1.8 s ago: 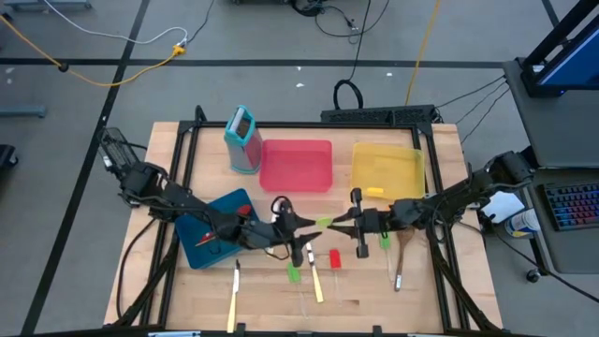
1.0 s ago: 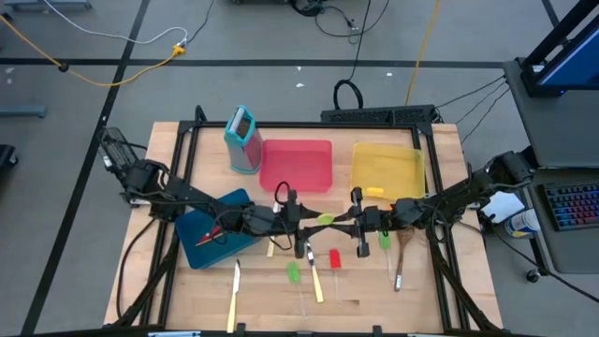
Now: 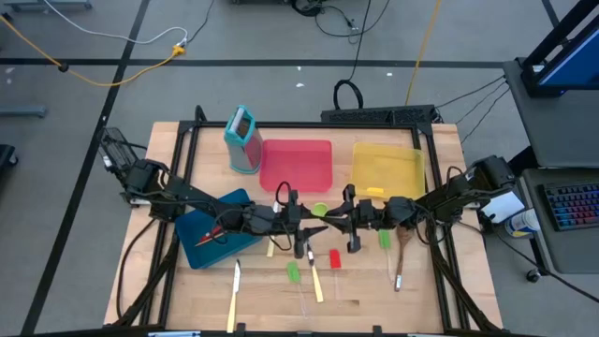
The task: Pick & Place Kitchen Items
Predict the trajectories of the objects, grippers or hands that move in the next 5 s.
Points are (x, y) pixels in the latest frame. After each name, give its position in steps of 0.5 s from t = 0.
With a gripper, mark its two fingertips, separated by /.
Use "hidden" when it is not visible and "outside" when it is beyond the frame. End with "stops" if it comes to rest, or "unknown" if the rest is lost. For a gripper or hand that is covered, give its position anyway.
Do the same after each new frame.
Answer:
light green plastic spoon: (322, 217) (317, 219) (314, 218) (314, 218) (295, 219) (273, 220) (250, 219) (231, 223) (223, 231) (222, 230) (218, 228)
robot's left gripper: (327, 216)/(328, 227) (327, 214)/(328, 224) (327, 217)/(328, 221) (326, 219)/(327, 221) (322, 223)/(322, 226) (292, 225)/(293, 227) (253, 221)/(255, 223) (225, 229)/(227, 232) (219, 234)/(222, 238) (219, 234)/(222, 238) (210, 231)/(211, 233)
robot's right gripper: (320, 217)/(320, 215) (314, 220)/(314, 218) (313, 218)/(313, 215) (312, 221)/(312, 215) (312, 224)/(312, 215) stops

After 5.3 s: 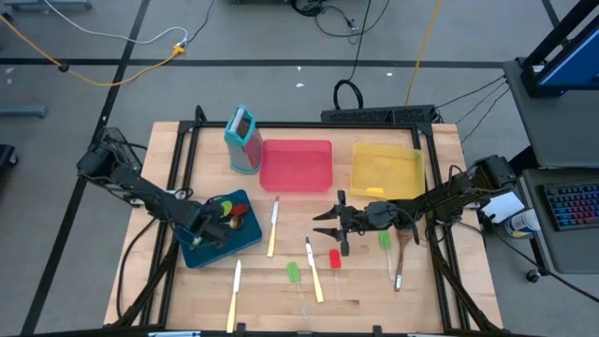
light green plastic spoon: (211, 225) (222, 224) stops
robot's left gripper: (204, 227)/(207, 230) (220, 227)/(220, 227) (232, 234)/(232, 235) (256, 226)/(256, 226) (278, 218)/(278, 218) (280, 205)/(281, 206) (281, 193)/(281, 195) (280, 183)/(281, 184) (279, 173)/(280, 175) stops
robot's right gripper: (312, 228)/(312, 219) (312, 228)/(312, 219) (312, 228)/(312, 219) (313, 230)/(313, 221) (324, 220)/(325, 212) (357, 225)/(361, 220) (366, 234)/(371, 230) (378, 245)/(383, 243) (398, 255)/(403, 254) (402, 250)/(407, 250) (405, 241)/(410, 241)

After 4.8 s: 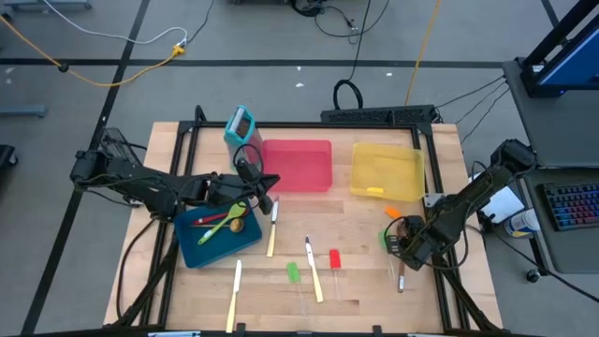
brown wooden spoon: (402, 256) (404, 256) (397, 243) (389, 229) (378, 215) (355, 206) (341, 203) (337, 199) (337, 196) (328, 194) (320, 195)
orange spatula: (406, 223) (406, 223) (403, 213) (400, 204) (398, 197) hidden (398, 197) stops
robot's left gripper: (280, 176)/(281, 177) (280, 176)/(281, 177) (280, 176)/(281, 177) (280, 176)/(281, 177) (285, 186)/(286, 187) (306, 212)/(307, 213) (325, 230)/(325, 232) (328, 206)/(331, 215) (337, 195)/(341, 208) (340, 190)/(344, 203) (337, 192)/(340, 201)
robot's right gripper: (401, 246)/(406, 246) (407, 240)/(409, 240) (402, 234)/(404, 234) (389, 224)/(390, 224) (373, 210)/(374, 209) (351, 202)/(351, 200) (335, 206)/(335, 204) (333, 201)/(333, 199) (333, 196)/(333, 194) (330, 193)/(330, 191) (318, 195)/(318, 193)

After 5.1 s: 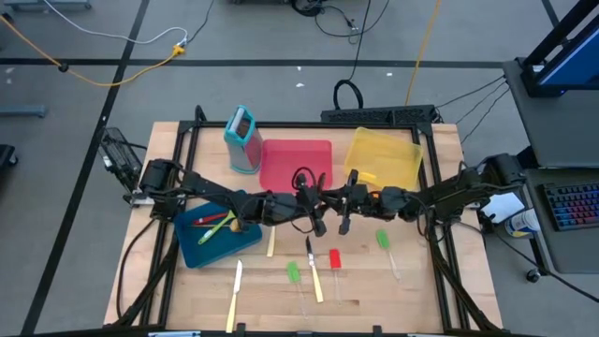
brown wooden spoon: (319, 195) (319, 195) (320, 194) (320, 194) (311, 198) (287, 208) (254, 216) (230, 234) (223, 248) stops
robot's left gripper: (336, 193)/(339, 200) (334, 195)/(336, 198) (331, 193)/(333, 197) (331, 193)/(332, 195) (331, 195)/(332, 197) (304, 201)/(305, 203) (252, 216)/(254, 218) (222, 238)/(223, 240) (216, 250)/(217, 252) (218, 245)/(221, 252) (221, 245)/(224, 252)

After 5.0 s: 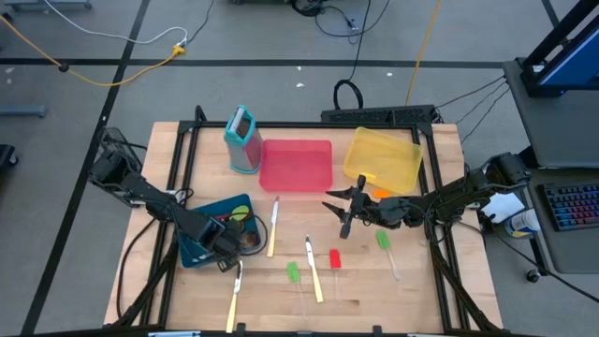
cream-handled knife: (234, 296) (234, 296) (234, 296) (234, 296) (234, 296) (236, 294) (247, 282) (267, 261) (292, 249) (301, 224) (300, 180)
robot's left gripper: (221, 245)/(224, 252) (220, 257)/(227, 261) (220, 282)/(227, 285) (227, 307)/(234, 310) (224, 305)/(231, 307) (228, 301)/(230, 303) (242, 285)/(244, 287) (257, 266)/(260, 269) (289, 251)/(291, 255) (300, 221)/(301, 226) (292, 179)/(294, 183)

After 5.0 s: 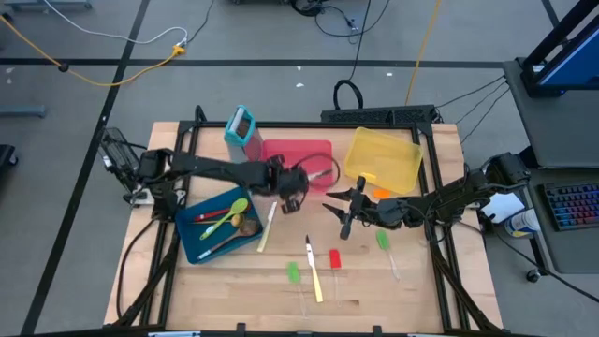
cream-handled knife: (300, 180) (295, 160) (296, 164) (294, 167) (292, 168) stops
robot's left gripper: (292, 179)/(294, 183) (287, 161)/(288, 165) (287, 164)/(288, 168) (285, 167)/(286, 171) (285, 170)/(286, 173) (282, 171)/(283, 175) (282, 171)/(283, 174) (282, 167)/(285, 175) (293, 168)/(296, 173) (293, 208)/(294, 213) (290, 220)/(293, 226)

